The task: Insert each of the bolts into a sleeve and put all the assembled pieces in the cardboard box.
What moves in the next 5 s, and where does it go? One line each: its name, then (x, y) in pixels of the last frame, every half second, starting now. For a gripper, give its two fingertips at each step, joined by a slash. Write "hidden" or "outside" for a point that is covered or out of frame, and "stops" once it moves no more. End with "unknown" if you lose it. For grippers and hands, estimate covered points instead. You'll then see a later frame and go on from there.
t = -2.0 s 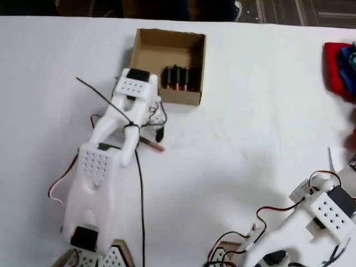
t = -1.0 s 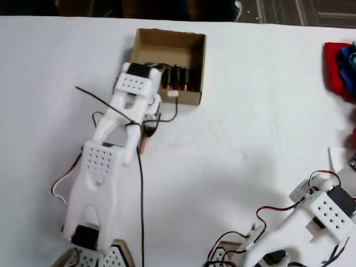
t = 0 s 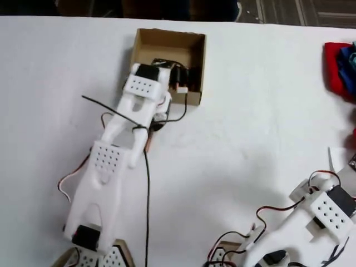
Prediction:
copper-colored bolt: (150, 137) (154, 123) (143, 97) (138, 91) (161, 93) (172, 95) (176, 96) (183, 98) (197, 101) (210, 104) (204, 99)
black sleeve: hidden hidden (222, 136) (194, 125) (187, 118) (190, 117) (189, 117) (192, 116) (202, 113) (212, 109) (204, 100)
left gripper: (146, 127)/(155, 131) (151, 113)/(161, 115) (136, 93)/(147, 94) (122, 85)/(136, 83) (145, 83)/(159, 83) (158, 83)/(171, 85) (162, 84)/(176, 86) (157, 90)/(172, 90) (139, 103)/(159, 98) (121, 116)/(145, 106) (110, 130)/(133, 121)
right gripper: (309, 192)/(317, 197) (292, 172)/(301, 175) (229, 143)/(242, 144) (188, 126)/(200, 124) (179, 115)/(192, 111) (181, 112)/(194, 108) (181, 112)/(194, 109) (184, 112)/(198, 109) (194, 110)/(208, 108) (204, 108)/(218, 108) (197, 100)/(210, 100)

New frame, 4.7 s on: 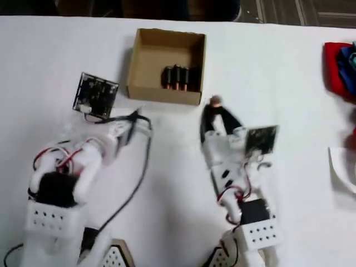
copper-colored bolt: (216, 106) (196, 94) (177, 82) (157, 70) (157, 73) (157, 75) stops
black sleeve: (216, 108) (196, 95) (177, 81) (157, 68) hidden hidden hidden (156, 75) stops
left gripper: (114, 122)/(139, 109) (107, 136)/(129, 129) (100, 150)/(119, 149) (93, 165)/(109, 169) (93, 165)/(109, 169) (93, 165)/(109, 169) (93, 165)/(109, 169) (86, 165)/(104, 168) (87, 169)/(103, 172) (94, 177)/(108, 179) (96, 182)/(111, 185)
right gripper: (208, 107)/(221, 107) (189, 95)/(202, 95) (171, 83)/(182, 82) (152, 71)/(162, 70) (153, 73)/(163, 72) (152, 76)/(162, 74) (151, 75)/(164, 72) (182, 63)/(196, 60) (215, 112)/(229, 111) (231, 175)/(244, 176) (227, 191)/(240, 193)

